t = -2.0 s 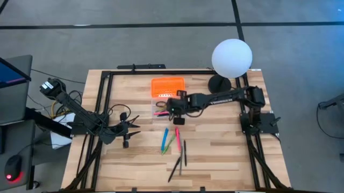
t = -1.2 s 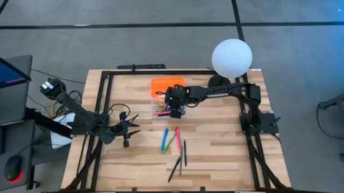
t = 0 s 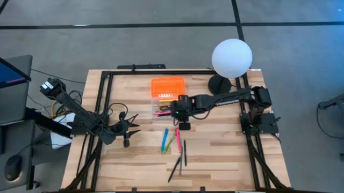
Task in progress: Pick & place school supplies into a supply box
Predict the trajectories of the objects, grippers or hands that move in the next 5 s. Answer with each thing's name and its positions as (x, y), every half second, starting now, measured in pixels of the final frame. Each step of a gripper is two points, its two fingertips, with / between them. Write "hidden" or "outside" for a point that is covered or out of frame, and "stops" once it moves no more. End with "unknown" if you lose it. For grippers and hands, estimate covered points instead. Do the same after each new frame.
robot's left gripper: (140, 126)/(141, 130) (142, 127)/(143, 131) (153, 131)/(154, 135) (161, 132)/(162, 136) (163, 132)/(165, 136) (164, 132)/(166, 138) (165, 133)/(168, 139) (160, 134)/(161, 140) (156, 138)/(156, 143) (157, 137)/(156, 140) (154, 135)/(155, 138)
robot's right gripper: (178, 116)/(178, 112) (185, 121)/(185, 117) (192, 131)/(192, 126) (196, 134)/(196, 129) stops

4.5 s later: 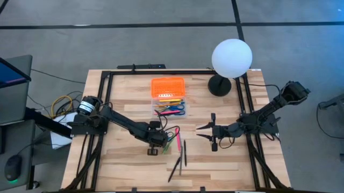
blue marker: (164, 140) hidden hidden hidden hidden hidden hidden (172, 105) stops
robot's left gripper: (157, 137)/(156, 140) (154, 135)/(155, 138) (155, 136)/(155, 139) (155, 136)/(155, 138) (157, 135)/(156, 137) (160, 119)/(160, 121) (163, 104)/(163, 106) (167, 100)/(167, 101) (168, 99)/(169, 103) (164, 113)/(163, 118) (162, 125)/(161, 130)

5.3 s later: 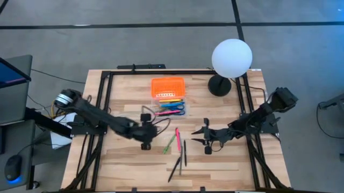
black pen: (185, 153) (185, 153) (185, 153) (186, 153) (189, 151) (193, 148) (196, 146) stops
robot's left gripper: (156, 128)/(156, 134) (149, 130)/(150, 135) stops
robot's right gripper: (192, 138)/(192, 134) (180, 138)/(180, 134) (185, 144)/(184, 140) (184, 150)/(183, 146) (186, 148)/(186, 144) (191, 143)/(191, 139) (195, 141)/(194, 137) (197, 145)/(195, 141) (198, 146)/(196, 142) (198, 143)/(198, 142) (198, 143)/(198, 142)

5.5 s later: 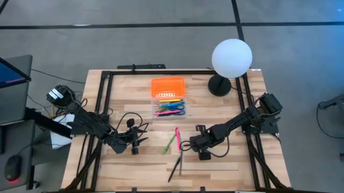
black pen: (196, 144) (189, 138) (180, 127) (172, 115) (170, 112) stops
robot's left gripper: (148, 132)/(149, 137) (147, 132)/(148, 138) (147, 132)/(148, 137) (147, 132)/(148, 137) (147, 132)/(148, 137) (150, 134)/(151, 140) (158, 139)/(159, 144) (171, 141)/(172, 146) (171, 139)/(173, 144) (165, 142)/(167, 147) (155, 146)/(155, 152)
robot's right gripper: (198, 144)/(198, 143) (195, 137)/(195, 137) (175, 113)/(175, 112) (172, 110)/(172, 109) (171, 110)/(172, 107) (176, 112)/(176, 108) (185, 114)/(185, 110) (192, 125)/(193, 121) (194, 129)/(194, 125) stops

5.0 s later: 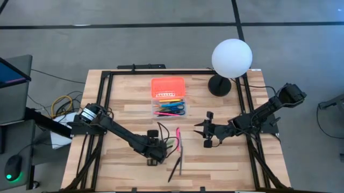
robot's left gripper: (154, 146)/(153, 152) (145, 147)/(144, 152) (148, 147)/(147, 153) (155, 145)/(155, 150) (164, 142)/(165, 147) (165, 142)/(166, 147) (162, 143)/(163, 148) (158, 145)/(158, 147) (156, 143)/(156, 144) (157, 143)/(157, 144) (155, 136)/(155, 137)

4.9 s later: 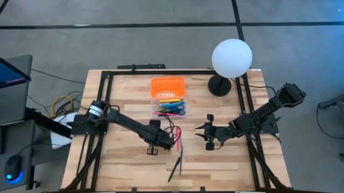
robot's left gripper: (155, 137)/(154, 138) (159, 125)/(159, 126) (162, 112)/(162, 113) (164, 103)/(164, 104) (165, 102)/(165, 104) (166, 104)/(166, 108) (159, 123)/(159, 127) (150, 135)/(152, 139) (147, 134)/(148, 139) stops
robot's right gripper: (195, 134)/(195, 129) (195, 134)/(195, 129) (195, 134)/(195, 129) (196, 134)/(196, 129) (196, 134)/(196, 129) (196, 134)/(196, 129) (193, 135)/(193, 130) (180, 146)/(179, 142) (173, 138)/(172, 133) (173, 133)/(173, 129) (174, 135)/(173, 131)

